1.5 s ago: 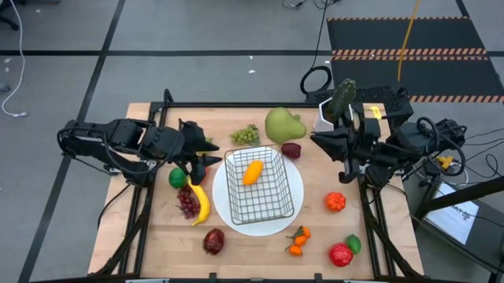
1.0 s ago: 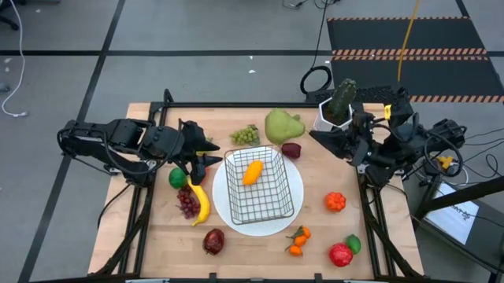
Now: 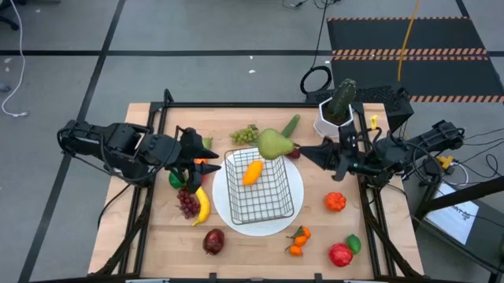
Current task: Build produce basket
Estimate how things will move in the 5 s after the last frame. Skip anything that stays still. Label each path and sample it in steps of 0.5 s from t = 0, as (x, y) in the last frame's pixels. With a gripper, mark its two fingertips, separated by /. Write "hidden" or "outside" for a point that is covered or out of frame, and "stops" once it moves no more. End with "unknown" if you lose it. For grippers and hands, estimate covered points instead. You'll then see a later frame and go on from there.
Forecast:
green pear: (275, 145) (273, 143) (271, 142) (263, 151) (261, 167) (267, 170) (268, 165) (267, 167) (267, 170) (266, 173) (266, 174)
robot's left gripper: (219, 157)/(221, 167) (220, 145)/(224, 154) (219, 127)/(225, 134) (220, 129)/(225, 136) (221, 138)/(225, 146) (220, 143)/(224, 152) (220, 139)/(224, 148) (220, 133)/(225, 142) (219, 134)/(224, 143) (202, 144)/(208, 152) (189, 166)/(197, 170)
robot's right gripper: (299, 149)/(299, 149) (297, 156)/(297, 155) (293, 145)/(294, 145) (275, 148)/(275, 147) (273, 166)/(273, 166) (272, 167)/(272, 167) (275, 162)/(275, 161) (274, 162)/(275, 161) (265, 159)/(268, 156) (260, 146)/(263, 142) (273, 136)/(276, 131)

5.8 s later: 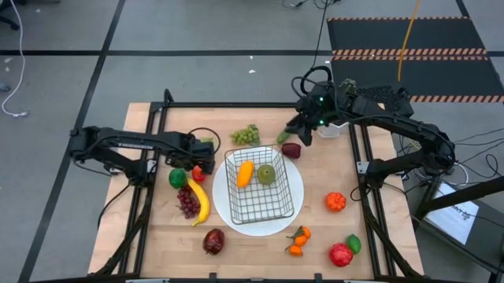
red-orange mango: (200, 168) (200, 168) (200, 168) (204, 158) (200, 141) (192, 131) (189, 128) (190, 127) stops
robot's left gripper: (187, 166)/(205, 171) (192, 167)/(207, 173) (196, 169)/(208, 174) (201, 160)/(211, 164) (204, 141)/(205, 144) (201, 130)/(192, 136) (198, 122)/(192, 142) (197, 116)/(197, 140) (198, 115)/(198, 138) (200, 118)/(196, 135) (202, 123)/(194, 130)
robot's right gripper: (285, 131)/(287, 126) (287, 134)/(288, 129) (279, 125)/(281, 121) (272, 136)/(274, 133) (266, 140)/(269, 137) (265, 150)/(267, 146) (265, 150)/(267, 146) (265, 143)/(268, 138) (266, 133)/(269, 128) (266, 132)/(269, 129) (266, 137)/(269, 134)

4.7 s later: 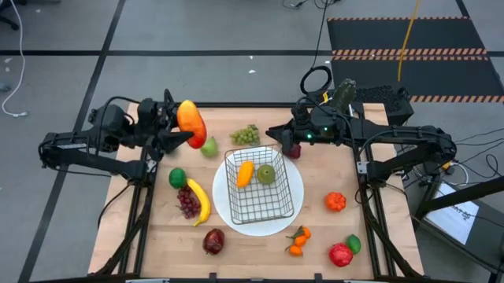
red-orange mango: (191, 124) (192, 125) (198, 126) (228, 146) (257, 174) (265, 194) (265, 200) (260, 204) stops
robot's left gripper: (201, 120)/(195, 133) (203, 125)/(194, 128) (204, 126)/(195, 128) (238, 145)/(234, 154) (264, 173)/(265, 185) (266, 191)/(269, 204) (264, 196)/(267, 210) (263, 199)/(264, 213) (256, 180)/(256, 189) (251, 186)/(250, 192) (248, 194)/(248, 199)
robot's right gripper: (266, 132)/(269, 130) (265, 141)/(268, 138) (265, 150)/(268, 146) (284, 148)/(285, 143) (304, 129)/(306, 122) (312, 130)/(313, 123) (315, 130)/(317, 123) (320, 139)/(324, 136) (327, 163)/(332, 160) (327, 182)/(341, 175) (327, 196)/(343, 184)

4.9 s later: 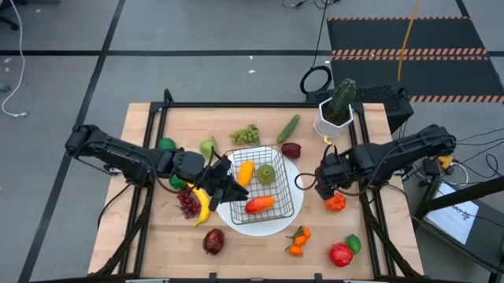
orange bell pepper: (335, 202) (335, 202) (335, 202) (335, 204) (328, 206) (311, 202) (295, 189) (293, 161) (295, 150) (297, 139) (297, 135)
robot's left gripper: (248, 194)/(248, 199) (250, 188)/(249, 193) (250, 182)/(251, 186) (250, 181)/(251, 186) (250, 183)/(250, 188) (249, 189)/(249, 194) (249, 189)/(249, 194) (252, 184)/(252, 188) (255, 175)/(255, 180) (257, 166)/(256, 171) (257, 163)/(257, 168)
robot's right gripper: (326, 193)/(344, 182) (333, 207)/(345, 191) (332, 206)/(343, 190) (331, 210)/(340, 196) (321, 210)/(332, 201) (303, 203)/(312, 201) (291, 188)/(292, 190) (297, 152)/(287, 155) (298, 141)/(288, 139) (300, 141)/(292, 129) (300, 137)/(292, 128)

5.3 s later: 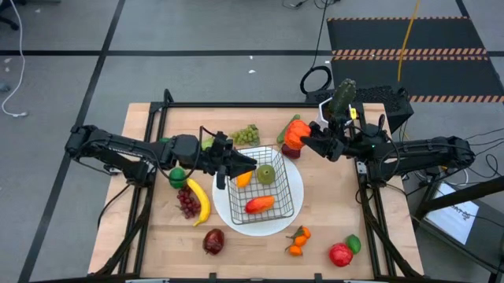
orange bell pepper: (297, 134) (294, 137) (291, 139) (281, 145) (266, 150) (251, 163) (251, 172) (251, 174) (250, 189) stops
robot's left gripper: (257, 163)/(257, 168) (249, 161)/(248, 167) (235, 160)/(234, 166) (234, 162)/(233, 168) (234, 163)/(233, 168) (233, 157)/(232, 163) (232, 155)/(231, 161) (232, 156)/(231, 161) (232, 157)/(231, 162) (231, 150)/(232, 156) (229, 142)/(231, 147)
robot's right gripper: (300, 137)/(292, 128) (300, 136)/(291, 129) (292, 135)/(286, 137) (285, 137)/(283, 145) (257, 145)/(259, 150) (247, 162)/(254, 161) (246, 174)/(254, 169) (248, 181)/(252, 167) (247, 198)/(248, 181) (251, 198)/(251, 181) (255, 192)/(252, 172)

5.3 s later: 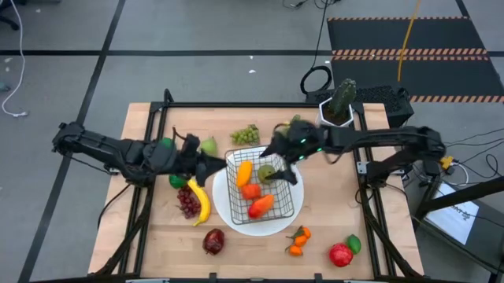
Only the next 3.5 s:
dark red apple: (213, 241) (213, 241) (213, 241) (214, 243) (213, 248) (213, 253) stops
robot's left gripper: (226, 163)/(228, 166) (221, 203)/(223, 207) (209, 237)/(215, 240) (207, 234)/(224, 239) (207, 234)/(225, 241) (208, 237)/(224, 246) (201, 242)/(221, 238) (199, 254)/(218, 250)
robot's right gripper: (265, 177)/(261, 157) (289, 147)/(288, 126) (291, 141)/(291, 121) (290, 142)/(290, 121) (290, 144)/(290, 123) stops

